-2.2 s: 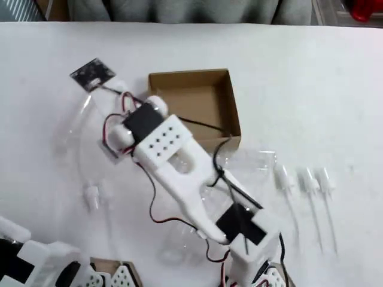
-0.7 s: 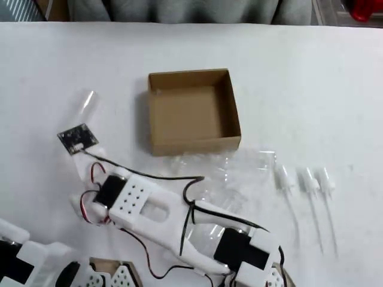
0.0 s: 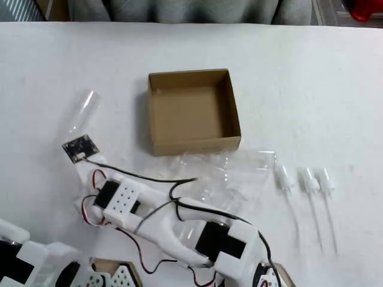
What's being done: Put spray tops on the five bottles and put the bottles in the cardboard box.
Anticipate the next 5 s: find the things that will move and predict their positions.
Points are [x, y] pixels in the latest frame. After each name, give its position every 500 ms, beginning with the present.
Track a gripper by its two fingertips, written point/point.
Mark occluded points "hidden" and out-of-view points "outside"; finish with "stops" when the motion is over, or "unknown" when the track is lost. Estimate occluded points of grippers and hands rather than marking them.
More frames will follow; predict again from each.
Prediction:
left gripper: outside outside outside outside outside outside outside outside outside [0, 161]/[6, 154] [30, 157]/[37, 152]
right gripper: [89, 202]/[102, 195] [87, 202]/[103, 194] [86, 203]/[101, 195] [85, 203]/[99, 196] [85, 203]/[98, 197] [98, 201]/[107, 193] [137, 201]/[140, 191] [160, 211]/[155, 200] [159, 204]/[154, 194] [192, 155]/[199, 146] [231, 147]/[244, 142]

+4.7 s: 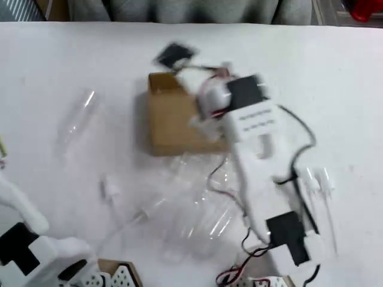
left gripper: [0, 161]/[6, 154] [56, 152]/[64, 151] [111, 143]/[122, 148] [126, 165]/[136, 172] [134, 201]/[148, 213] [137, 206]/[150, 220] [140, 210]/[147, 218] [117, 202]/[124, 206] [90, 193]/[99, 193] [76, 184]/[88, 182] [76, 177]/[96, 173]
right gripper: [207, 133]/[220, 124] [252, 160]/[265, 158] [298, 188]/[309, 193] [301, 195]/[312, 200] stops

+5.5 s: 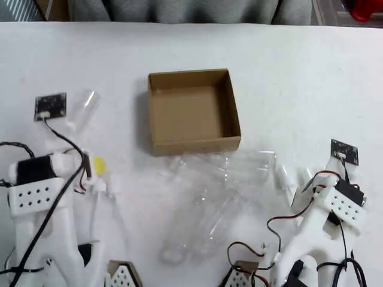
clear plastic bottle: [184, 228] [184, 228] [184, 228] [184, 228] [180, 224] [170, 215] [159, 203] [142, 170] [134, 161] stops
left gripper: [75, 170]/[103, 164] [132, 186]/[157, 196] [169, 202]/[193, 222] [178, 199]/[205, 219] [177, 195]/[203, 211] [176, 191]/[197, 206] [163, 178]/[186, 190] [138, 155]/[165, 163] [126, 141]/[156, 145] stops
right gripper: [300, 197]/[311, 202] [300, 198]/[310, 202] [299, 198]/[310, 202] [299, 198]/[310, 202] [299, 198]/[310, 202] [299, 198]/[310, 202] [299, 198]/[310, 202] [300, 197]/[311, 202] [324, 181]/[341, 183] [321, 180]/[338, 183] [317, 180]/[335, 183]

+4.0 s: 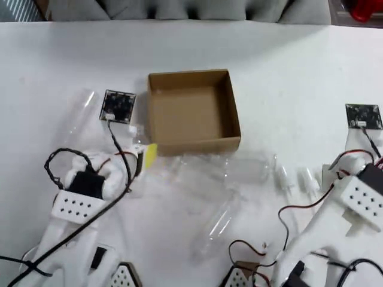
clear plastic bottle: [134, 161] [134, 162] [134, 163] [133, 164] [129, 161] [123, 151] [122, 137] [148, 141] [156, 145] [152, 143] [150, 143]
white spray top: hidden hidden hidden hidden hidden hidden [275, 75] [250, 59] [199, 50] [174, 58] [153, 62]
left gripper: [126, 141]/[156, 145] [125, 142]/[156, 147] [125, 143]/[156, 148] [124, 143]/[156, 148] [122, 137]/[154, 141] [116, 129]/[149, 133] [113, 115]/[149, 119] [139, 119]/[175, 126] [148, 124]/[182, 133] [142, 122]/[174, 132] [141, 124]/[171, 136]
right gripper: [324, 181]/[341, 183] [321, 180]/[338, 183] [317, 180]/[335, 183] [321, 178]/[334, 180] [325, 174]/[337, 177] [304, 147]/[321, 145] [267, 86]/[293, 84] [232, 51]/[271, 52] [181, 44]/[215, 39] [159, 56]/[187, 47] [136, 61]/[162, 50]

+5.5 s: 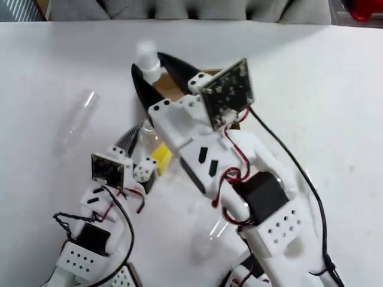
clear plastic bottle: [150, 143] [148, 144] [145, 145] [141, 145] [140, 145] [140, 145] [137, 141] [130, 133] [129, 113] [140, 102] [154, 106]
white spray top: [149, 65] [147, 83] [145, 93] [142, 103] [139, 106] hidden [135, 112] [126, 102] [123, 81] [136, 66] [151, 70]
left gripper: [141, 124]/[171, 136] [141, 124]/[169, 137] [137, 124]/[165, 136] [133, 123]/[161, 136] [132, 123]/[160, 135] [132, 123]/[160, 135] [127, 119]/[161, 125] [117, 110]/[155, 114] [115, 91]/[154, 95] [128, 79]/[165, 83] [142, 81]/[179, 88]
right gripper: [134, 64]/[158, 53] [135, 83]/[156, 72] [131, 87]/[157, 72] [128, 91]/[158, 71] [122, 79]/[132, 74] [126, 90]/[134, 87] [169, 91]/[178, 86] [186, 126]/[194, 123] [175, 137]/[181, 135] [144, 151]/[150, 146] [144, 149]/[150, 142]

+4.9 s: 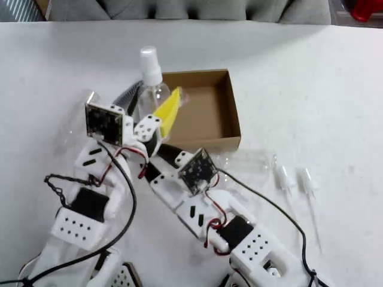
clear plastic bottle: [154, 106] [153, 108] [153, 110] [148, 68] [160, 71] [159, 80] [159, 80] [159, 81] [160, 82] stops
white spray top: [151, 69] [148, 75] [145, 81] [141, 34] [157, 42] [155, 54] [156, 56] [156, 57] [157, 58] [158, 60] [159, 63]
left gripper: [142, 81]/[179, 87] [140, 84]/[178, 90] [137, 87]/[177, 92] [135, 47]/[172, 51] [148, 55]/[179, 58] [147, 65]/[177, 68] [148, 65]/[177, 68] [148, 66]/[177, 69] [149, 66]/[178, 70] [148, 66]/[181, 73] [147, 67]/[183, 77]
right gripper: [139, 149]/[145, 143] [163, 145]/[169, 141] [187, 141]/[193, 138] [219, 130]/[226, 129] [214, 132]/[221, 130] [210, 133]/[217, 131] stops

